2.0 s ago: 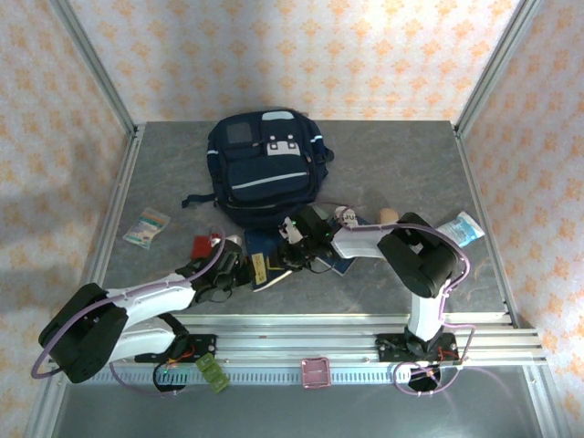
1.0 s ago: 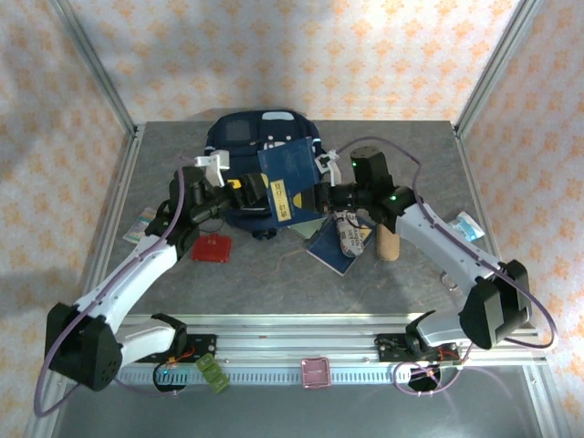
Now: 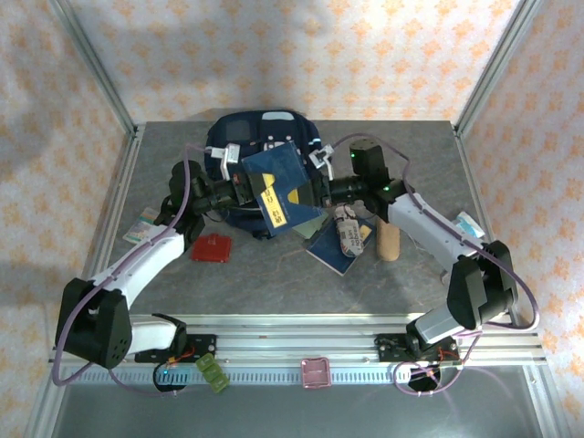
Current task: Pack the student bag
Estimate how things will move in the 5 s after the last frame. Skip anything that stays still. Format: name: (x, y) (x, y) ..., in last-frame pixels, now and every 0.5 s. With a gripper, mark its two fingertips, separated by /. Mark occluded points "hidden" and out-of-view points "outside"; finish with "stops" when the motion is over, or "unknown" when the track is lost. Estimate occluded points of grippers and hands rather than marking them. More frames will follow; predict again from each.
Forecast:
blue book with long yellow label: (282, 188) (296, 178) (309, 167) (338, 158) (340, 168) (339, 168) (338, 171) (340, 171) (345, 184) (314, 183) (278, 173)
left gripper: (274, 179)/(272, 184) (273, 170)/(270, 177) (272, 162)/(269, 170) (276, 164)/(271, 174) (277, 194)/(271, 204) (278, 203)/(268, 214) (276, 205)/(266, 214) (273, 203)/(270, 206) (265, 157)/(262, 160) (269, 154)/(267, 156) (276, 151)/(274, 154)
right gripper: (288, 196)/(292, 200) (300, 190)/(303, 194) (312, 183)/(315, 187) (338, 177)/(340, 182) (340, 187)/(343, 192) (339, 187)/(342, 192) (337, 188)/(339, 193) (340, 189)/(343, 193) (344, 201)/(347, 204) (315, 194)/(318, 197) (279, 178)/(282, 182)

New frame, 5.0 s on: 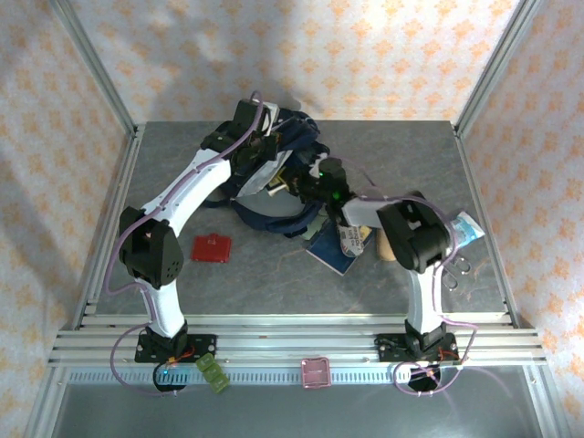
navy backpack: (270, 172) (270, 174) (265, 174) (253, 170) stops
blue book with two-character label: (341, 243) (341, 243) (341, 243) (341, 243) (341, 243) (341, 242) (342, 241) (342, 240) (344, 237) (339, 214) (321, 170)
newspaper-print glasses case: (349, 231) (349, 231) (349, 231) (349, 231) (357, 228) (368, 222) (370, 222) (371, 221) (372, 216) (373, 212) (372, 211)
left gripper: (276, 151)/(274, 154) (278, 153)/(275, 155) (276, 160)/(274, 163) (271, 177)/(268, 180) (273, 186)/(268, 192) (288, 199)/(282, 211) (309, 225)/(304, 234) (324, 241)/(319, 248) (330, 243)/(326, 249) (330, 231)/(327, 235) (316, 196)/(314, 200)
right gripper: (279, 178)/(282, 182) (277, 181)/(280, 187) (283, 190)/(286, 198) (302, 207)/(306, 215) (318, 215)/(323, 223) (332, 219)/(337, 226) (342, 232)/(347, 241) (347, 240)/(353, 249) (348, 239)/(353, 249) (346, 227)/(351, 237) (334, 202)/(340, 210)

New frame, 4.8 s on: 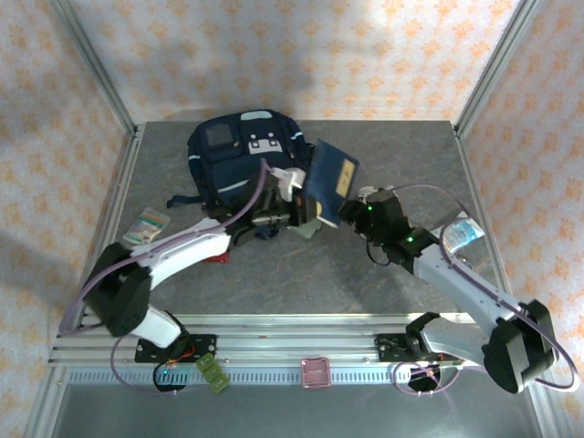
navy backpack: (250, 170) (250, 170) (250, 170) (250, 170) (250, 170) (250, 170) (249, 168) (254, 170) (259, 172) (264, 173) (267, 175)
blue book with two-character label: (329, 183) (307, 150) (303, 141) (325, 151) (349, 172) (351, 183) (350, 186) (328, 201) hidden hidden hidden
left gripper: (321, 207)/(319, 212) (308, 179)/(306, 184) (306, 172)/(304, 176) (300, 173)/(297, 181) (289, 185)/(283, 196) (280, 199)/(271, 210) (271, 204)/(265, 209) (271, 172)/(267, 175) (271, 160)/(268, 163) (272, 155)/(269, 158) (271, 155)/(269, 158)
right gripper: (340, 210)/(346, 218) (325, 190)/(330, 199) (314, 172)/(318, 180) (325, 168)/(328, 174) (345, 186)/(348, 191) (347, 197)/(350, 201) (345, 199)/(348, 204) (328, 212)/(331, 216) (304, 204)/(307, 209) (280, 191)/(283, 196) (267, 183)/(270, 188)

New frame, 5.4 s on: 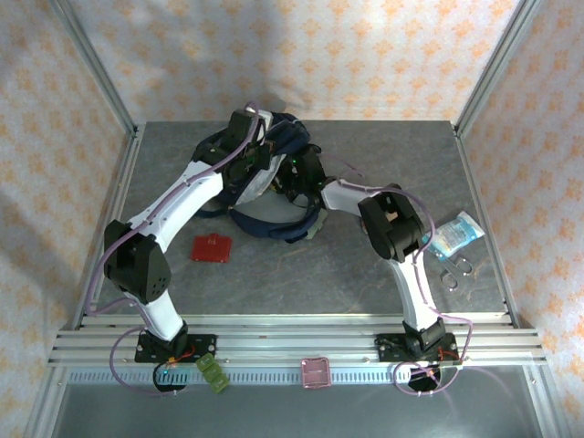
navy backpack: (267, 176) (262, 175) (268, 175) (273, 174) (275, 172) (278, 169) (280, 170) (281, 172) (282, 172) (282, 173) (288, 174)
red wallet: (211, 248) (211, 248) (211, 248) (211, 248) (216, 242) (224, 233) stops
left gripper: (270, 161)/(267, 163) (277, 167)/(275, 170) (303, 158)/(298, 167) (276, 179)/(274, 190) (249, 198)/(250, 207) (249, 200)/(252, 204) (252, 201)/(254, 204) (255, 202)/(257, 205) (258, 203)/(260, 206) (245, 201)/(247, 204) (248, 186)/(251, 195)
right gripper: (270, 181)/(274, 188) (280, 187)/(287, 198) (301, 202)/(308, 211) (304, 214)/(309, 222) (299, 220)/(305, 227) (296, 228)/(303, 233) (282, 221)/(287, 226) (269, 213)/(274, 219) (275, 217)/(277, 221) (310, 221)/(313, 224) (310, 223)/(313, 226)

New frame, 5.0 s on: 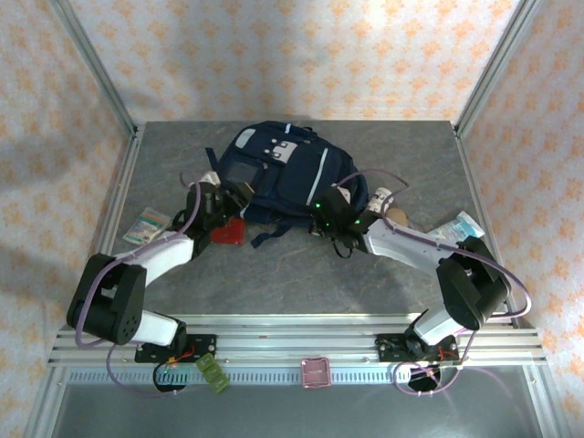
navy backpack: (288, 174) (286, 174) (284, 173) (279, 170) (270, 168) (268, 169) (267, 170) (267, 170) (266, 170) stops
left gripper: (248, 186)/(251, 195) (271, 200)/(270, 209) (287, 211)/(284, 219) (274, 206)/(275, 210) (261, 196)/(263, 199) (259, 197)/(261, 200) (257, 197)/(259, 201) (257, 197)/(259, 201) (255, 196)/(257, 199) (250, 192)/(252, 196) (244, 185)/(245, 191)
right gripper: (310, 223)/(313, 226) (316, 219)/(319, 223) (321, 216)/(324, 220) (314, 213)/(317, 217) (295, 208)/(298, 212) (318, 201)/(323, 209) (319, 208)/(324, 218) (306, 214)/(310, 222) (308, 217)/(312, 222) (313, 218)/(316, 222) (302, 219)/(305, 223)

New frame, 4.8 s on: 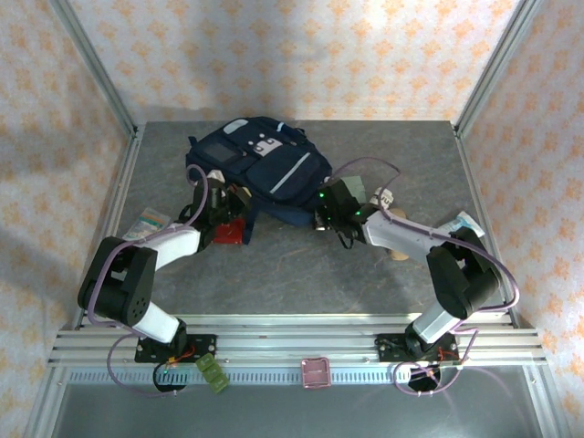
left gripper: (247, 190)/(249, 193) (238, 179)/(240, 188) (249, 192)/(251, 204) (262, 210)/(263, 219) (262, 214)/(264, 218) (248, 208)/(250, 212) (249, 204)/(250, 210) (249, 200)/(251, 209) (249, 198)/(250, 208) (246, 203)/(248, 209) (245, 194)/(247, 199)
right gripper: (316, 218)/(318, 222) (282, 221)/(285, 225) (268, 222)/(271, 226) (270, 222)/(272, 226) (277, 223)/(279, 226) (318, 208)/(320, 213) (308, 210)/(311, 215) (298, 211)/(301, 218) (290, 213)/(293, 220) (286, 215)/(290, 221) (283, 206)/(287, 214)

